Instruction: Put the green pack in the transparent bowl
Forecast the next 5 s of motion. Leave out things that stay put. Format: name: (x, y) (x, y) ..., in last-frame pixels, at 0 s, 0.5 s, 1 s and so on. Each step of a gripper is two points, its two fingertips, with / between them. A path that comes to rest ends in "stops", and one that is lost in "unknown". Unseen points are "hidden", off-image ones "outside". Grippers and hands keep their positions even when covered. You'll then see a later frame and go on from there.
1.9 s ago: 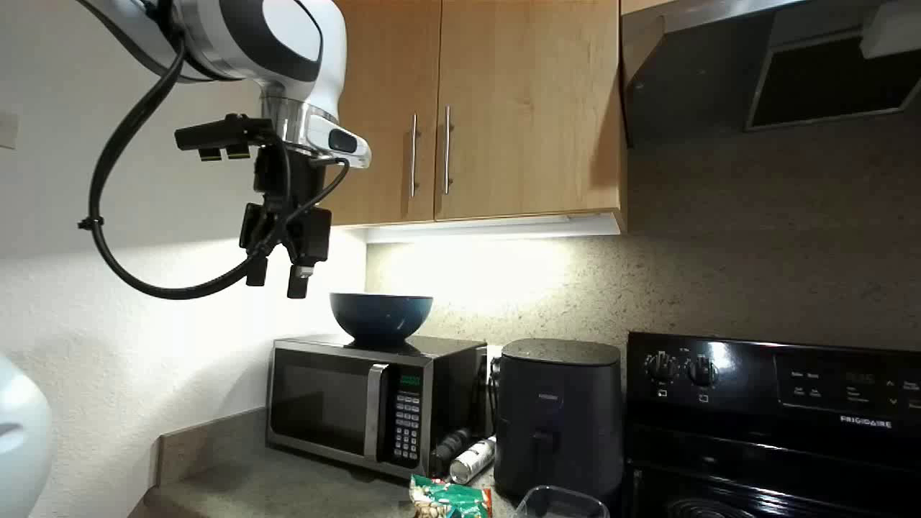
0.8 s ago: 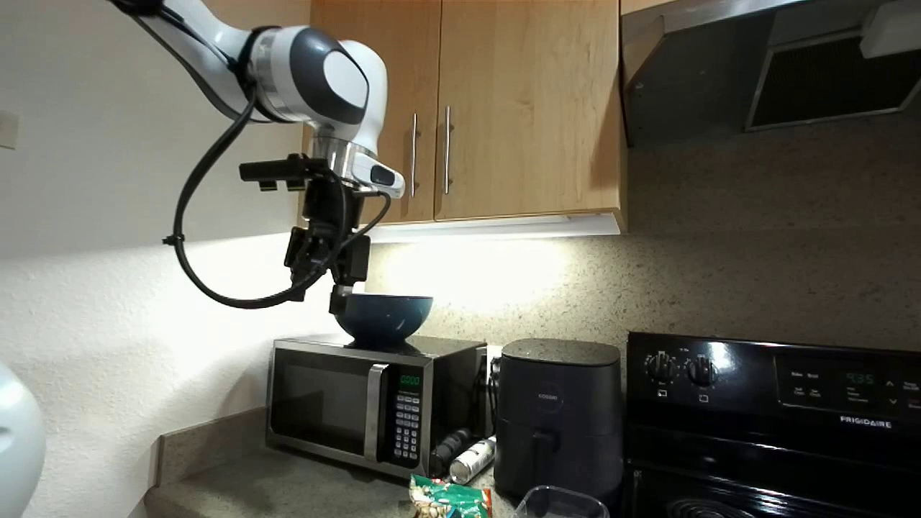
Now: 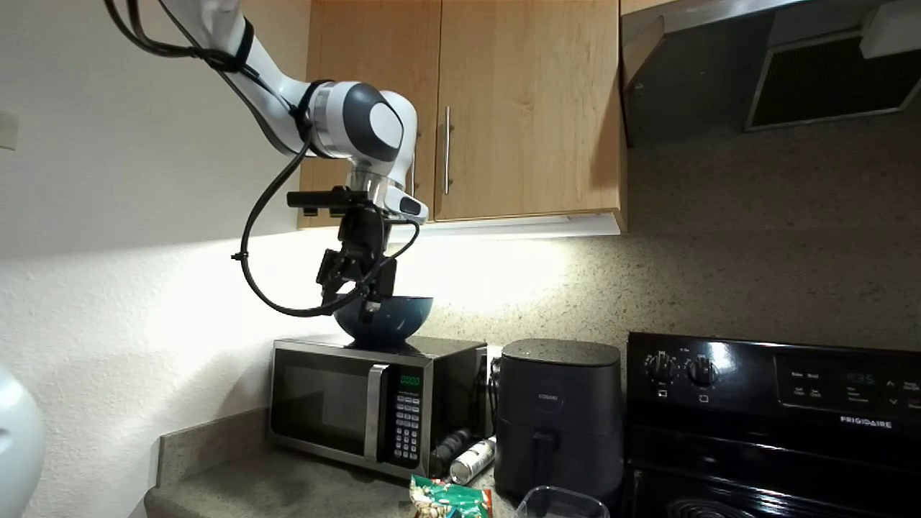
gripper: (362, 327)/(327, 317) (418, 384)/(384, 371) (425, 398)/(391, 384) (433, 434)/(395, 419) (459, 481)/(415, 469) (449, 481)/(403, 471) (444, 486)/(393, 481) (450, 487)/(401, 481) outside/(415, 516) outside outside

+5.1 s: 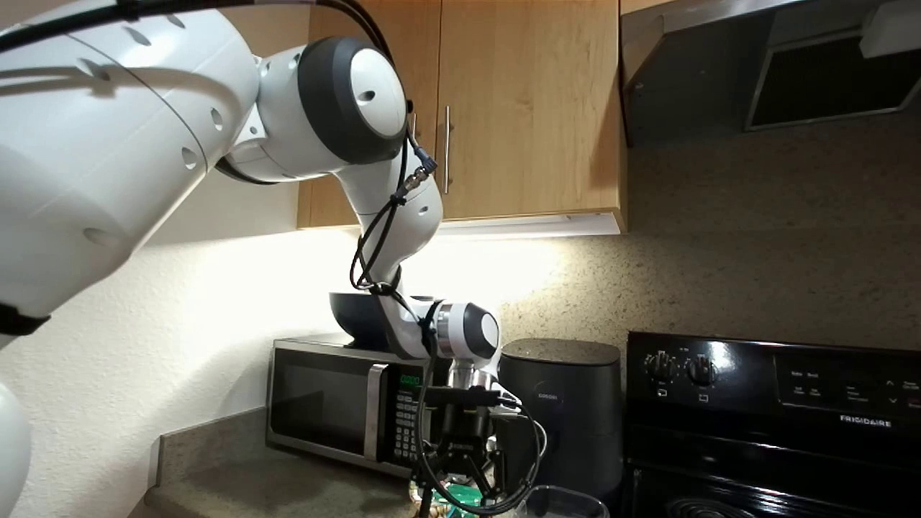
green snack pack: (450, 505) (450, 506) (450, 507) (450, 507) (450, 507) (450, 507) (450, 507) (451, 507) (456, 501) (463, 476) (477, 451)
gripper: outside outside outside outside (465, 501)/(453, 499) outside/(436, 517) outside outside outside (465, 489)/(458, 487) (462, 450)/(456, 448)

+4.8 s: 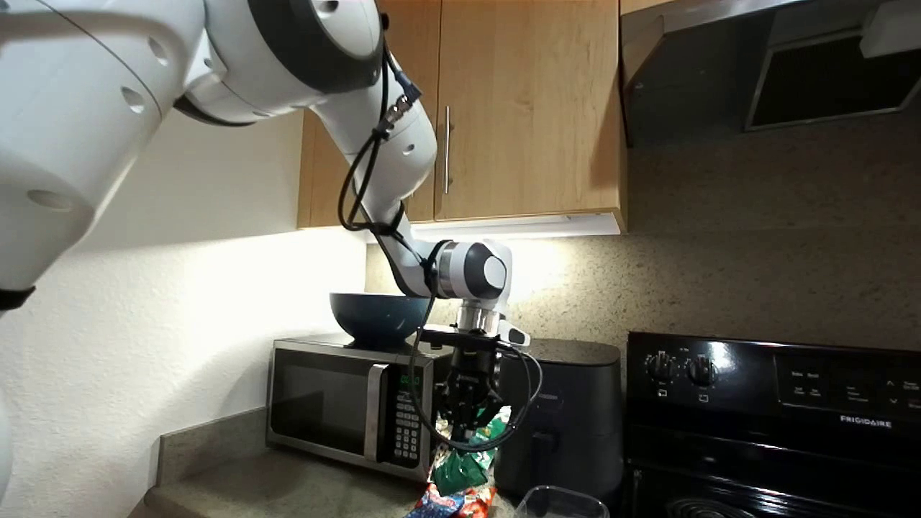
green snack pack: (469, 450) (490, 453) (510, 455) (527, 456) (537, 457) (547, 457) (561, 458) (582, 470) (594, 487) (594, 495) (594, 495)
gripper: (461, 456)/(455, 455) (475, 455)/(470, 453) (488, 468)/(484, 465) (500, 472)/(496, 468) (496, 472)/(492, 468) (515, 469)/(512, 465) (516, 470)/(514, 466) (559, 482)/(556, 478) (556, 492)/(553, 488) (556, 482)/(543, 465) (538, 449)/(519, 427)

